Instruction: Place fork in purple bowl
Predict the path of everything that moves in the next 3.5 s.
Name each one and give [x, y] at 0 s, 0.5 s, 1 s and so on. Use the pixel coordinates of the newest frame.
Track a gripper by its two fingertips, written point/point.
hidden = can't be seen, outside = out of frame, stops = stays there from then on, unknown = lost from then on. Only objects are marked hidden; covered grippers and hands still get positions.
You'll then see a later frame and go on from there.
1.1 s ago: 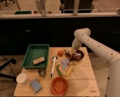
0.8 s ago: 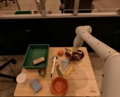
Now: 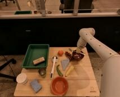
metal fork: [77, 52] [78, 52] [79, 52] [79, 53] [79, 53] [79, 53] [80, 55] [82, 56]
robot's right gripper: [77, 52]/[77, 52] [78, 52]/[78, 52] [79, 53]/[79, 53] [78, 54]/[79, 53] [79, 54]/[79, 53] [78, 56]/[80, 51] [78, 58]/[80, 49] [78, 58]/[80, 49]

